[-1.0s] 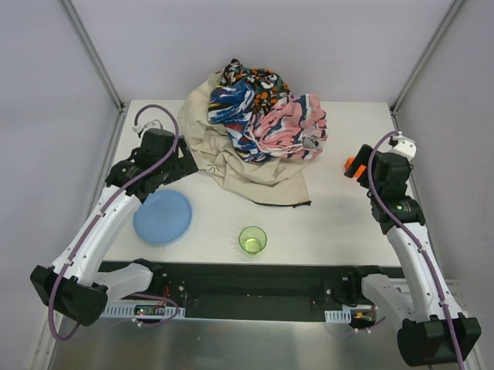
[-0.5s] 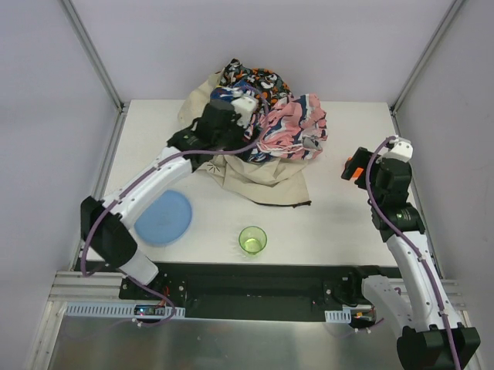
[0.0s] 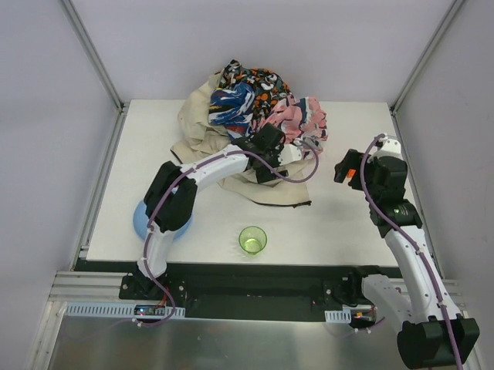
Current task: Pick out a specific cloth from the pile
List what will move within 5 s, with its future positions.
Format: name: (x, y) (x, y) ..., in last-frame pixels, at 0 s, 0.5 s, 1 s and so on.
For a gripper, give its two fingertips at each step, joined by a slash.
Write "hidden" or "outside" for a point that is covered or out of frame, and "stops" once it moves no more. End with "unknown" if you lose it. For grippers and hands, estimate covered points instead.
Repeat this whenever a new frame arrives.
teal cloth: hidden hidden hidden hidden (252, 133) (252, 133) (251, 131) (269, 116) (314, 122) (367, 159) (349, 169)
beige cloth with black trim: (241, 150) (241, 148) (239, 143) (229, 129) (218, 125) (215, 124) (212, 124) (207, 126) (206, 134) (211, 144) (210, 160)
pink patterned cloth: (293, 126) (294, 124) (293, 118) (280, 94) (252, 78) (247, 76) (244, 75) (236, 75) (238, 84) (242, 92) (242, 108)
blue patterned cloth: (234, 113) (236, 112) (234, 108) (214, 83) (182, 84) (176, 85) (173, 87) (170, 93) (173, 97) (179, 99) (189, 104)
black and orange patterned cloth: (256, 86) (256, 86) (254, 84) (245, 69) hidden hidden hidden hidden hidden (215, 75) (222, 80)
left gripper: (283, 176)/(279, 160) (287, 173)/(283, 157) (291, 153)/(284, 140) (263, 107)/(252, 98) (233, 86)/(220, 82) (225, 83)/(211, 80) (216, 84)/(202, 80) (203, 91)/(189, 87) (205, 103)/(191, 101) (211, 111)/(196, 109) (215, 108)/(213, 81)
right gripper: (337, 181)/(352, 188) (337, 182)/(352, 188) (340, 181)/(355, 188) (328, 173)/(343, 179) (280, 137)/(294, 144) (266, 127)/(275, 137) (255, 123)/(261, 131) (282, 94)/(286, 99) (328, 56)/(332, 63) (372, 61)/(374, 69) (387, 109)/(387, 119)

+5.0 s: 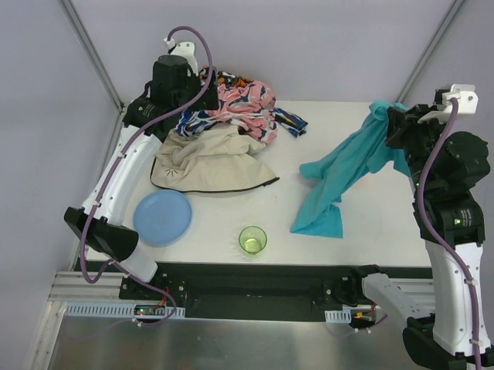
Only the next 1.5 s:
teal cloth: (349, 170) (349, 200) (337, 210) (337, 210)
left gripper: (215, 108)/(213, 80) (213, 138)/(209, 114) (204, 162)/(197, 138) (203, 172)/(196, 147)
right gripper: (387, 110)/(387, 120) (366, 150)/(366, 160) (340, 199)/(346, 207) (350, 172)/(364, 183)

